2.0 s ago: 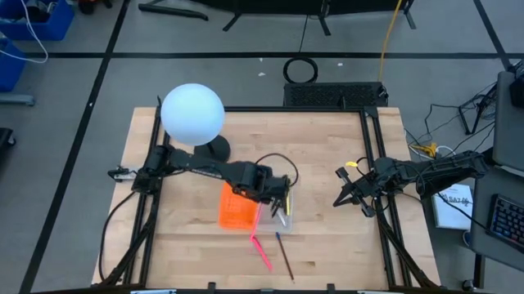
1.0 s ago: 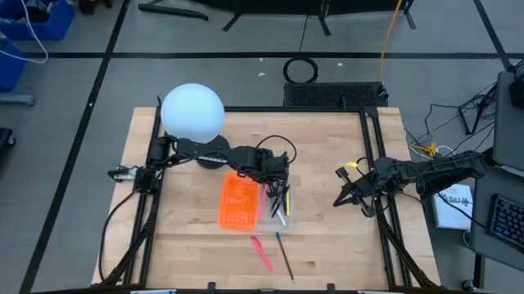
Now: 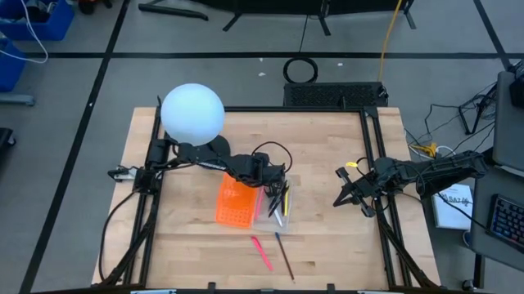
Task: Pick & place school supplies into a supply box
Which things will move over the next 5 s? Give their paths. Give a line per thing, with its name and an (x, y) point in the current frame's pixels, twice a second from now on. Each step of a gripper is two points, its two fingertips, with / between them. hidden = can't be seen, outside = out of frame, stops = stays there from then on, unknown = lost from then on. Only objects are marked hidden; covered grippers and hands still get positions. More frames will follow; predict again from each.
robot's left gripper: (263, 177)/(265, 178) (262, 179)/(265, 181) (261, 180)/(267, 182) (274, 186)/(281, 190) (283, 236)/(285, 246) (284, 247)/(284, 256) (284, 243)/(280, 251) (269, 251)/(263, 257) (269, 257)/(263, 262) (267, 258)/(263, 263) (266, 262)/(265, 264)

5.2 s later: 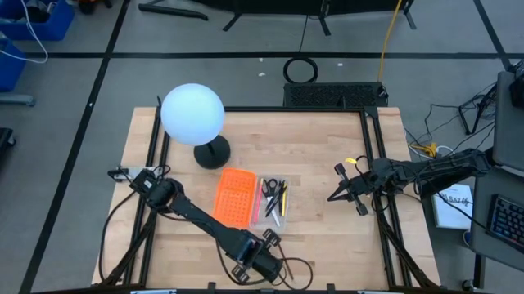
bright pink pen: hidden hidden (249, 252) (249, 252) (249, 252) hidden hidden (269, 240) stops
robot's left gripper: (265, 258)/(265, 259) (265, 243)/(265, 243) (261, 245)/(263, 251) (251, 245)/(255, 257) (241, 243)/(244, 253) (241, 246)/(241, 248) (255, 246)/(255, 248) (266, 216)/(265, 216) (270, 230)/(270, 230) (257, 218)/(257, 218) (231, 213)/(231, 213)
robot's right gripper: (328, 199)/(328, 199) (328, 198)/(328, 198) (328, 198)/(328, 198) (328, 198)/(328, 198) (328, 198)/(328, 198) (328, 198)/(328, 198) (328, 198)/(328, 198) (328, 198)/(328, 198) (329, 208)/(329, 208) (322, 231)/(322, 231) (293, 250)/(293, 250)

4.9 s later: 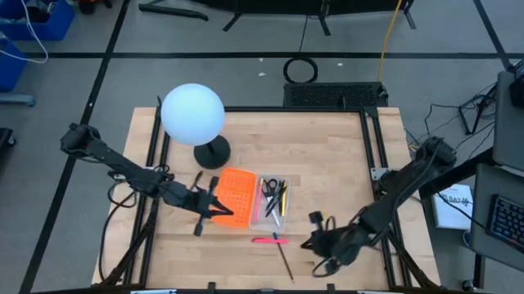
bright pink pen: (269, 241) (269, 241) (269, 241) (269, 241) (269, 241) (269, 241) (269, 241) (270, 243) (266, 240) (262, 228) (267, 214)
robot's left gripper: (235, 214)/(235, 214) (217, 211)/(217, 211) (213, 195)/(213, 196) stops
robot's right gripper: (300, 248)/(300, 248) (275, 259)/(275, 259) (270, 250)/(270, 250) (265, 253)/(264, 249) (266, 256)/(263, 247) (265, 248)/(264, 240) (265, 249)/(263, 241) (264, 247)/(264, 245) (262, 250)/(262, 248) (258, 224)/(259, 222) (264, 218)/(265, 217)

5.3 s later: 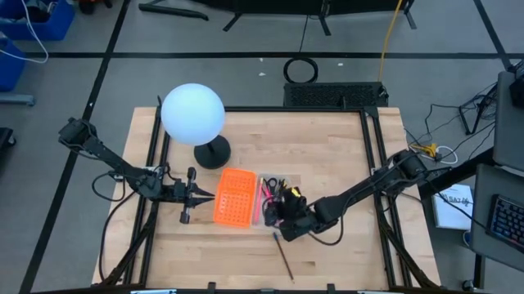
bright pink pen: (270, 205) (268, 201) (266, 198) (269, 199) (268, 199) (266, 199) (261, 200) stops
robot's right gripper: (267, 203)/(268, 203) (266, 195)/(268, 195) (264, 194)/(265, 194) (266, 193)/(267, 193) (265, 198)/(267, 198) (263, 194)/(264, 194) (261, 194)/(264, 194) (262, 184)/(263, 184) (280, 191)/(280, 191) (302, 185)/(302, 185) (320, 181)/(320, 181)

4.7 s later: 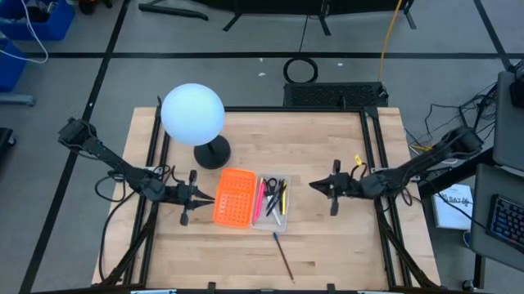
robot's left gripper: (215, 201)/(214, 203) (215, 199)/(215, 202) (215, 197)/(215, 199) (248, 226)/(248, 226) (279, 266)/(279, 266) (286, 250)/(282, 253) (290, 247)/(281, 252) (285, 241)/(276, 245) (282, 237)/(273, 241) (278, 238)/(270, 241) (273, 241)/(272, 241)
robot's right gripper: (308, 183)/(308, 183) (323, 182)/(323, 182) (332, 179)/(332, 179) stops

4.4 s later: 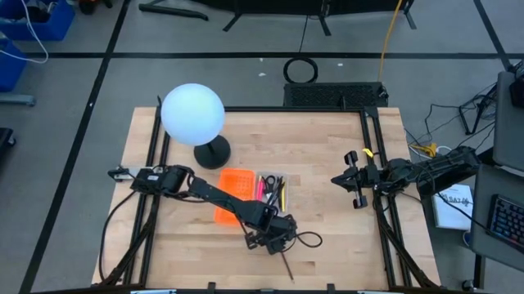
brown pencil with blue eraser: (284, 256) (281, 262) (278, 267) (276, 253) (273, 217) (271, 199) (267, 200) (263, 205) (258, 210) (262, 204) (261, 199)
robot's left gripper: (279, 238)/(271, 241) (273, 240)/(273, 240) (275, 251)/(274, 251) (274, 232)/(274, 232) (266, 202)/(266, 202) (261, 184)/(260, 184) (271, 171)/(271, 171) (270, 169)/(270, 169) (255, 195)/(255, 195) (263, 188)/(263, 188) (261, 183)/(261, 183)

